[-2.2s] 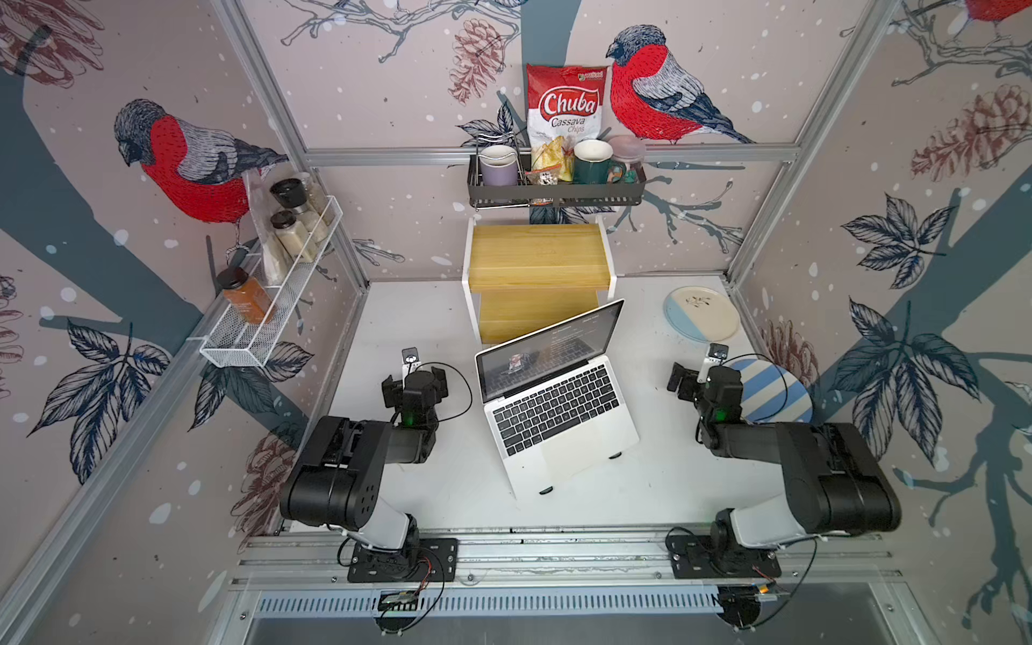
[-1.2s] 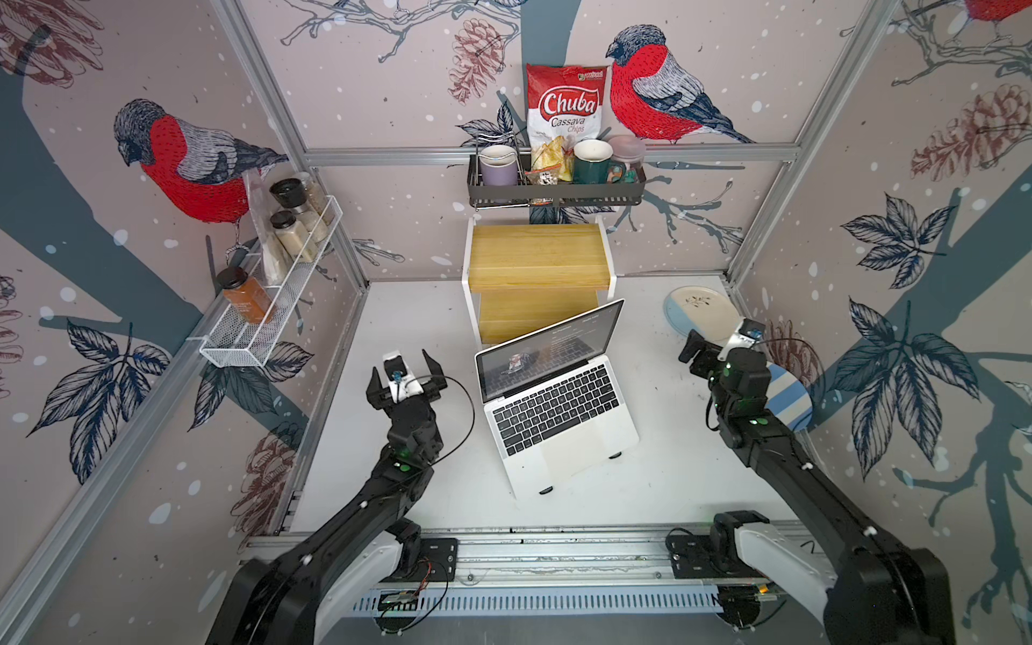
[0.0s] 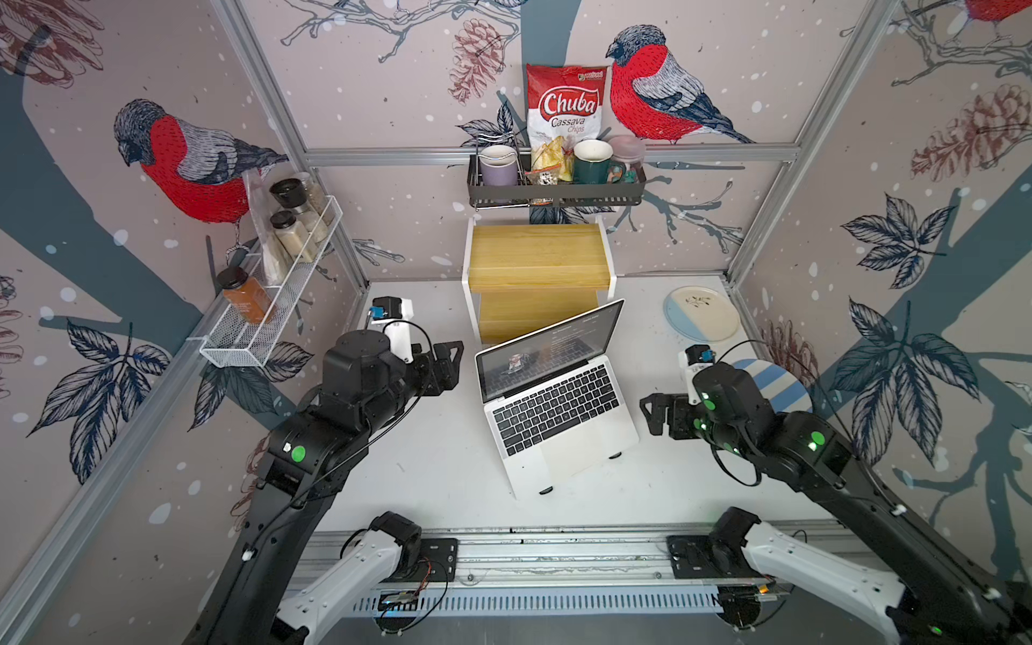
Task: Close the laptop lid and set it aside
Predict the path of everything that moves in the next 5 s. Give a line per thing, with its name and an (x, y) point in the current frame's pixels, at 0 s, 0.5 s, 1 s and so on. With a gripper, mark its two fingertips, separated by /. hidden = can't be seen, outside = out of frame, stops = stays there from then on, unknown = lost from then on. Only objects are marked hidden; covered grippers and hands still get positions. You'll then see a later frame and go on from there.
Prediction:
silver laptop: (555, 397) (555, 397) (555, 397) (556, 398) (559, 404) (563, 410) (567, 416) (569, 419) stops
robot's left gripper: (423, 347)/(462, 345) (475, 328)/(494, 331) (498, 324)/(513, 327) (506, 334)/(517, 337) (522, 352)/(532, 356) (540, 387)/(550, 391) (541, 403)/(548, 404) (540, 405)/(546, 405) (541, 409)/(547, 409) (541, 414)/(547, 414) (537, 419)/(547, 420)
robot's right gripper: (640, 404)/(685, 402) (613, 460)/(625, 456) (600, 475)/(601, 475) (591, 479)/(593, 479) (587, 470)/(589, 470) (587, 468)/(589, 468) (596, 467)/(599, 468) (630, 466)/(642, 470) (676, 453)/(700, 464) (654, 422)/(684, 433) (628, 395)/(655, 402)

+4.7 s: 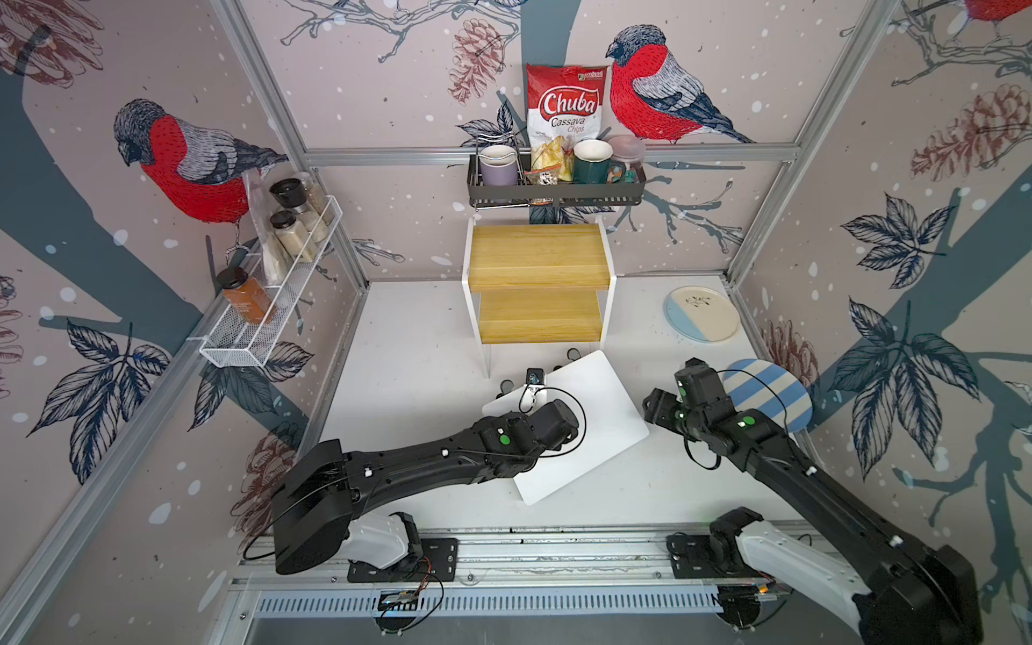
silver laptop: (566, 424) (562, 423) (561, 422) (561, 422) (562, 421) (563, 418) (564, 414) (554, 418) (542, 420) (531, 412) (531, 398)
robot's left gripper: (540, 415)/(548, 416) (531, 418)/(543, 419) (482, 419)/(514, 419) (482, 447)/(513, 445) (513, 447)/(531, 446) (518, 441)/(529, 440) (526, 435)/(529, 435) (522, 433)/(525, 433) (501, 432)/(505, 432) (484, 425)/(487, 424) (469, 418)/(471, 418)
robot's right gripper: (643, 403)/(671, 414) (620, 393)/(646, 398) (611, 392)/(635, 395) (608, 396)/(632, 399) (604, 400)/(627, 402) (600, 405)/(623, 406) (599, 409)/(622, 410) (608, 405)/(632, 407) (619, 402)/(645, 406) (634, 398)/(661, 405) (649, 396)/(677, 405)

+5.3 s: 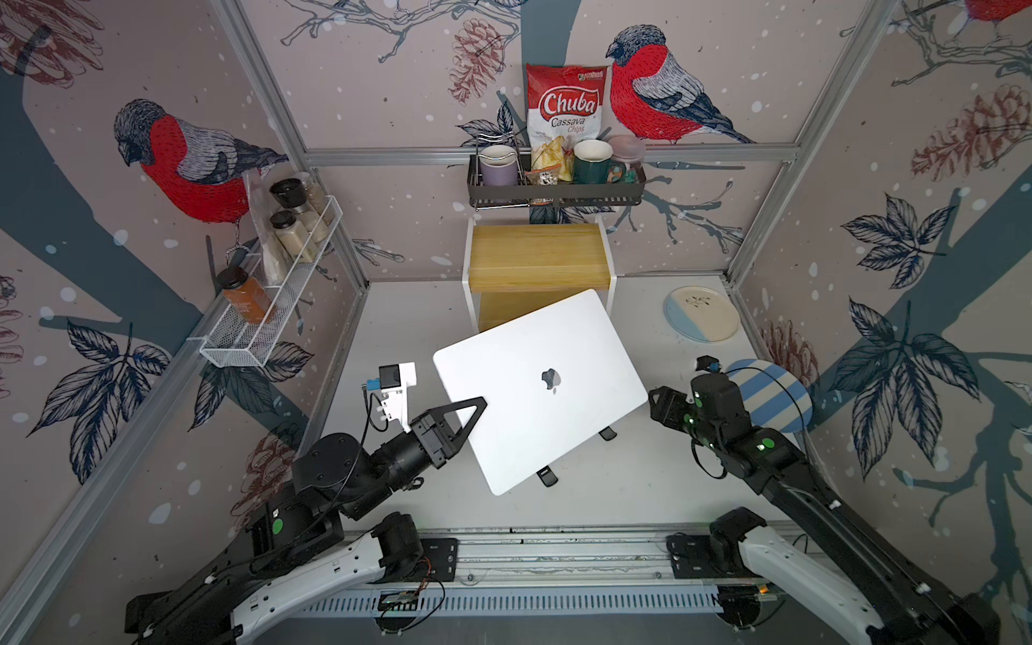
silver laptop: (542, 385) (501, 302) (484, 252) (503, 245) (522, 248) (537, 253) (546, 257) stops
robot's left gripper: (481, 400)/(483, 399) (454, 338)/(455, 336) (460, 295)/(462, 291) (492, 286)/(494, 282) (518, 287)/(519, 282) (535, 290)/(537, 285) (538, 292)/(539, 288) (540, 298)/(543, 287) (533, 307)/(544, 271) (525, 322)/(542, 288) (453, 380)/(482, 356)

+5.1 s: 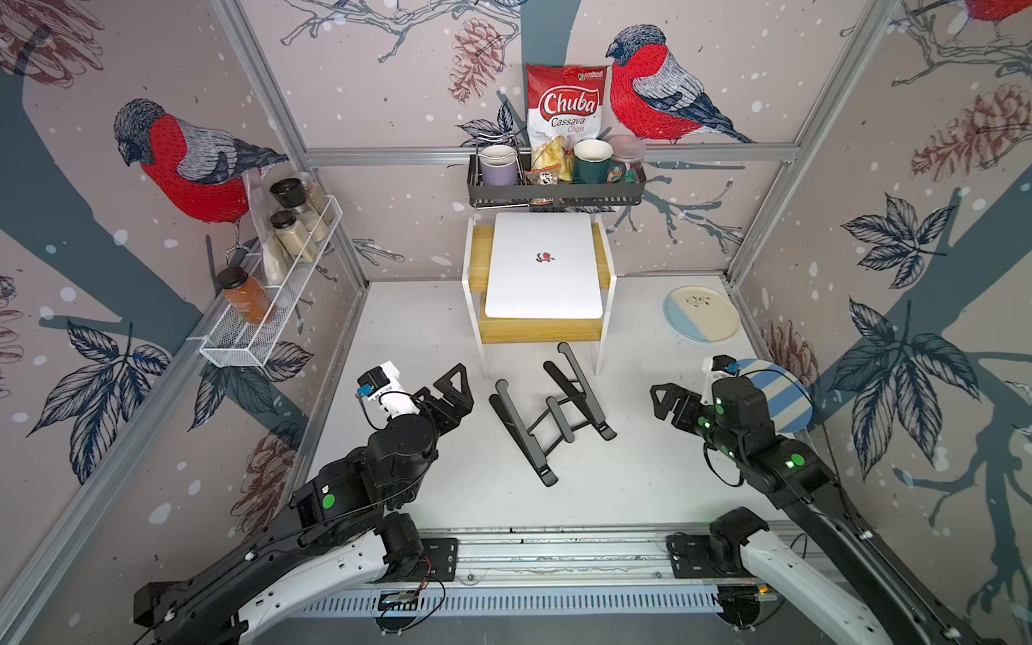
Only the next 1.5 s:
robot's left gripper: (429, 388)/(462, 367) (369, 385)/(416, 366) (361, 382)/(402, 365) (381, 378)/(420, 369)
robot's right gripper: (653, 389)/(690, 403) (664, 370)/(707, 380) (690, 356)/(732, 371) (672, 359)/(712, 365)

